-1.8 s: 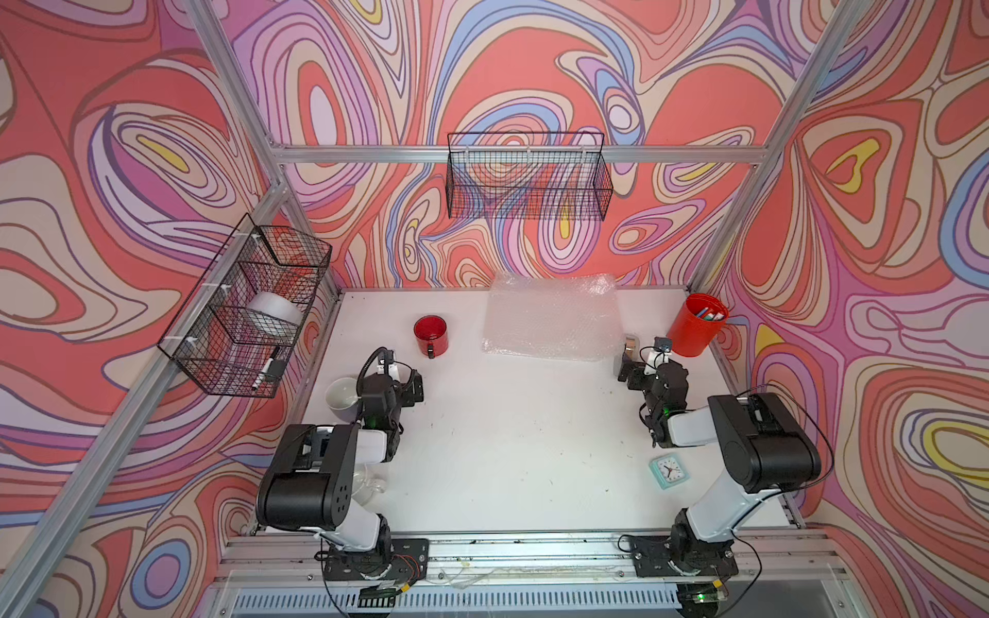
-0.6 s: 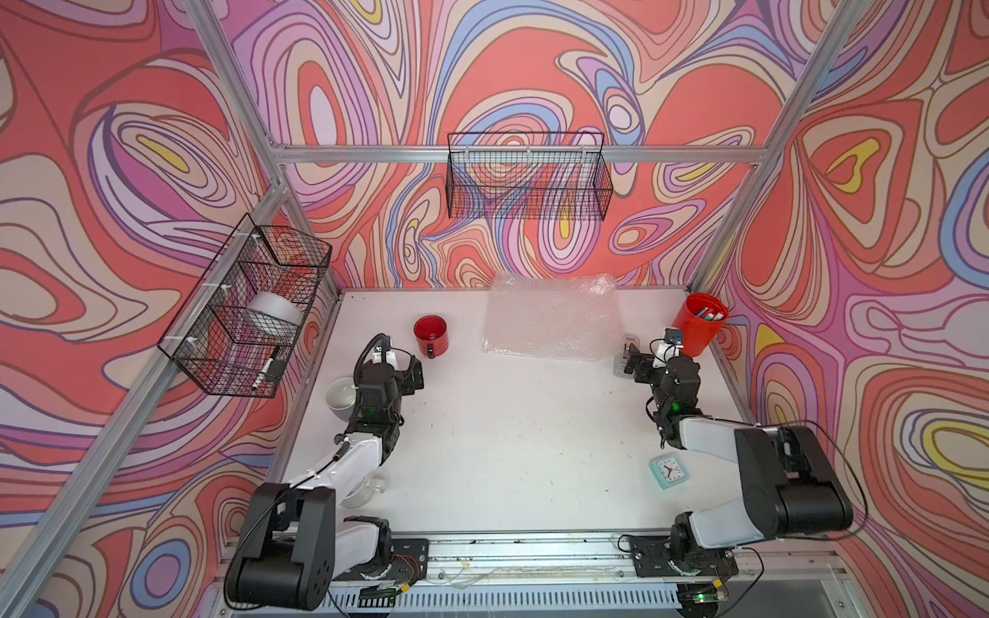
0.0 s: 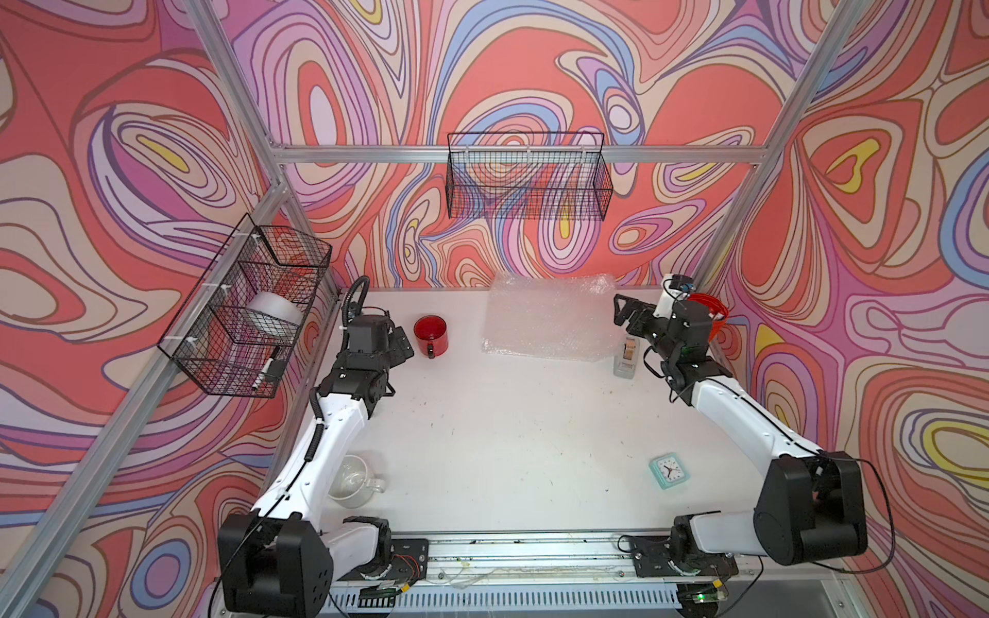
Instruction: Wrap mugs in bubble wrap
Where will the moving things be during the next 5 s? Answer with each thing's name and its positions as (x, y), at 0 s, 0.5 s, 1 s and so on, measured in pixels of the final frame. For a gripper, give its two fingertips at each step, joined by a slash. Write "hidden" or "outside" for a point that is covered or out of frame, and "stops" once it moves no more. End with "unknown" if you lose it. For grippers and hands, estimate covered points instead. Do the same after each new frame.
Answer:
clear bubble wrap sheet: (552, 318) (552, 318) (552, 318) (552, 318) (552, 318) (552, 318) (552, 318) (552, 318) (534, 342) (534, 392) (545, 418)
robot's left gripper: (362, 351)/(399, 335) (416, 357)/(435, 352) (422, 352)/(437, 350) (417, 355)/(440, 351) (413, 347)/(439, 343) (415, 348)/(440, 343) (416, 348)/(441, 343) (416, 349)/(440, 344) (404, 351)/(431, 341) (437, 390)/(462, 383) (477, 404)/(493, 401)
robot's right gripper: (613, 297)/(644, 307) (561, 308)/(590, 308) (570, 305)/(599, 306) (606, 327)/(629, 334) (604, 324)/(618, 328) (606, 322)/(621, 326) (612, 322)/(620, 323) (614, 321)/(615, 321) (565, 306)/(566, 306) (601, 415)/(602, 415) (613, 429)/(614, 429)

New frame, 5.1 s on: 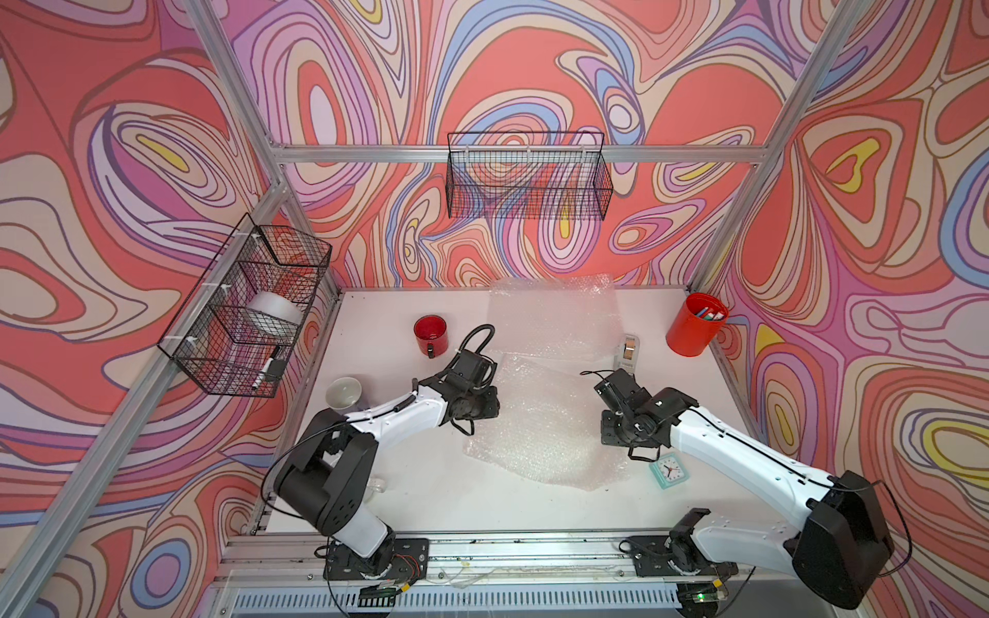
red mug: (431, 335) (431, 335) (431, 335) (431, 335) (431, 335) (430, 335) (431, 332) (436, 329) (464, 323) (527, 392) (531, 402)
robot's left gripper: (488, 408)/(500, 407) (502, 412)/(503, 412) (469, 439)/(472, 438) (436, 391)/(455, 384) (395, 377)/(412, 365) (393, 380)/(410, 367) (392, 379)/(408, 367) (389, 381)/(406, 368) (425, 398)/(447, 388) (468, 419)/(493, 410) (471, 415)/(496, 406)
robot's right gripper: (617, 433)/(617, 434) (613, 423)/(613, 423) (596, 426)/(597, 426) (555, 393)/(583, 390) (446, 368)/(470, 358) (420, 352)/(447, 346) (431, 350)/(444, 347) (438, 344)/(442, 343) (474, 340)/(479, 339) (535, 419)/(541, 418) (533, 427)/(539, 426)

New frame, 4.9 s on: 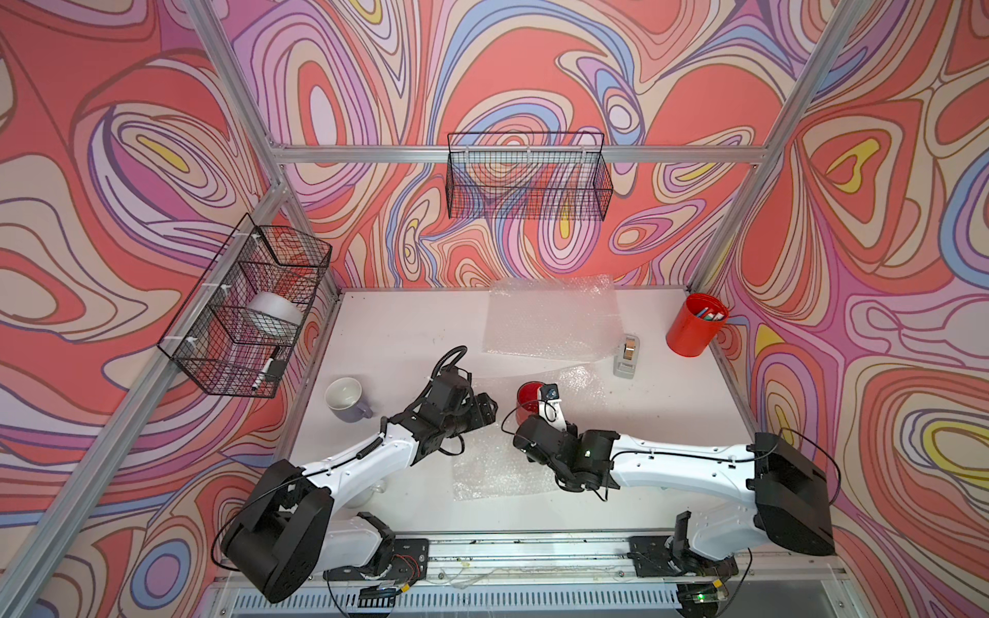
clear bubble wrap sheet: (536, 434) (536, 434) (536, 434) (536, 434) (536, 434) (536, 434) (525, 432) (508, 428) stops
robot's left gripper: (472, 415)/(496, 406) (471, 416)/(496, 407) (466, 412)/(498, 401) (522, 391)/(560, 398) (550, 405)/(589, 420) (549, 404)/(587, 418) (526, 402)/(562, 409) (501, 409)/(534, 413) (502, 419)/(533, 422) stops
robot's right gripper: (536, 426)/(542, 425) (534, 433)/(539, 433) (521, 440)/(547, 437) (616, 430)/(635, 442) (611, 457)/(631, 468) (610, 460)/(625, 468) (601, 444)/(601, 445) (541, 410)/(541, 410) (530, 406)/(530, 406) (529, 406)/(529, 406) (540, 392)/(557, 397)

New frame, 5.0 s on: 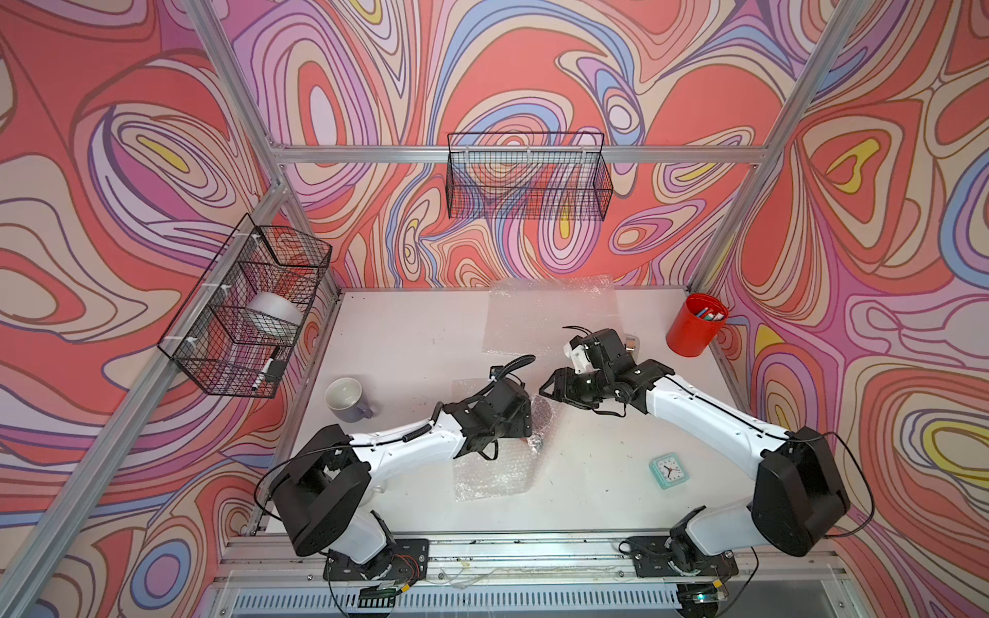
robot's right gripper: (540, 392)/(557, 397) (536, 415)/(567, 415) (533, 427)/(560, 430) (536, 409)/(564, 412) (546, 421)/(568, 422) (540, 419)/(563, 421) (558, 367)/(591, 373) (550, 356)/(582, 359) (560, 356)/(583, 357) (569, 361)/(577, 361) (574, 350)/(574, 350)

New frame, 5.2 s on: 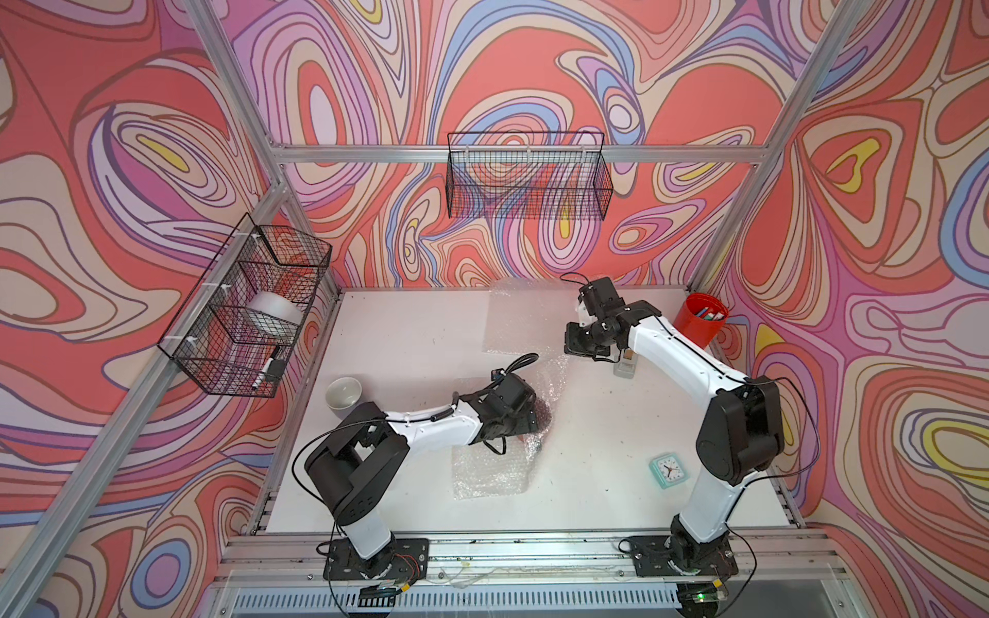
robot's left gripper: (501, 425)/(533, 419) (502, 423)/(531, 417) (504, 423)/(525, 418) (498, 420)/(515, 415) (497, 417)/(521, 409) (500, 415)/(524, 407) (497, 420)/(520, 411) stops
robot's right gripper: (568, 349)/(569, 349) (550, 372)/(551, 372) (531, 413)/(531, 413) (525, 424)/(526, 424) (522, 425)/(523, 425) (522, 426)/(522, 426) (519, 426)/(524, 426) (519, 414)/(528, 411) (541, 400)/(561, 396) (536, 415)/(556, 409) (535, 417)/(545, 414)

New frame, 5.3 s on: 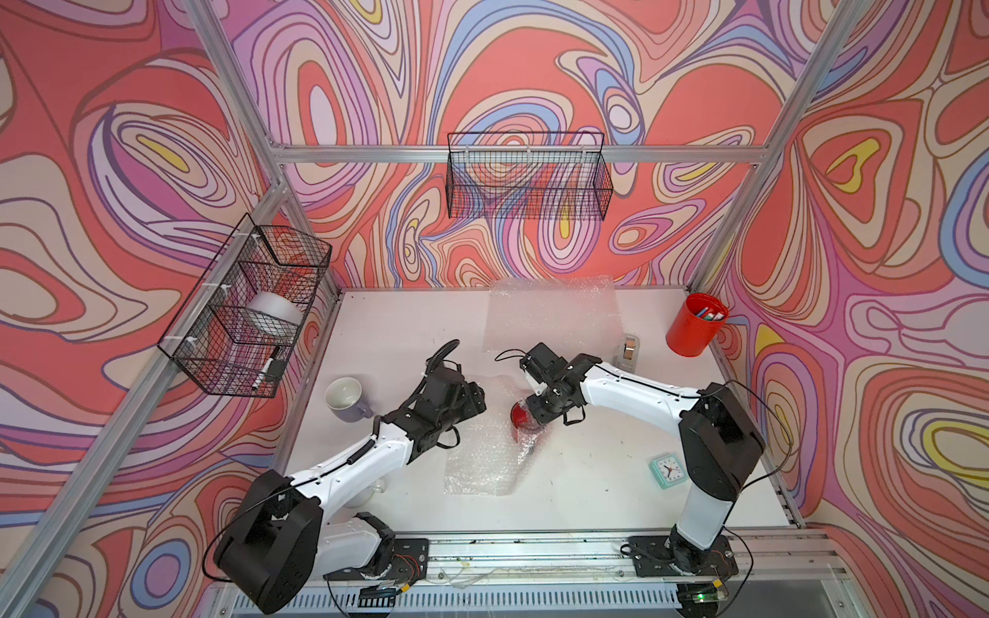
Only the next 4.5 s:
robot's left gripper: (457, 403)/(482, 392) (443, 388)/(461, 381) (450, 387)/(465, 382) (461, 386)/(467, 384) (469, 381)/(469, 381) (502, 381)/(502, 381) (523, 403)/(523, 403) (529, 421)/(529, 421) stops
robot's right gripper: (539, 414)/(545, 410) (541, 411)/(546, 407) (541, 411)/(546, 408) (540, 411)/(545, 407) (540, 411)/(545, 407) (539, 411)/(544, 408) (532, 410)/(544, 405) (541, 401)/(559, 396) (528, 401)/(555, 396) (526, 406)/(550, 402)

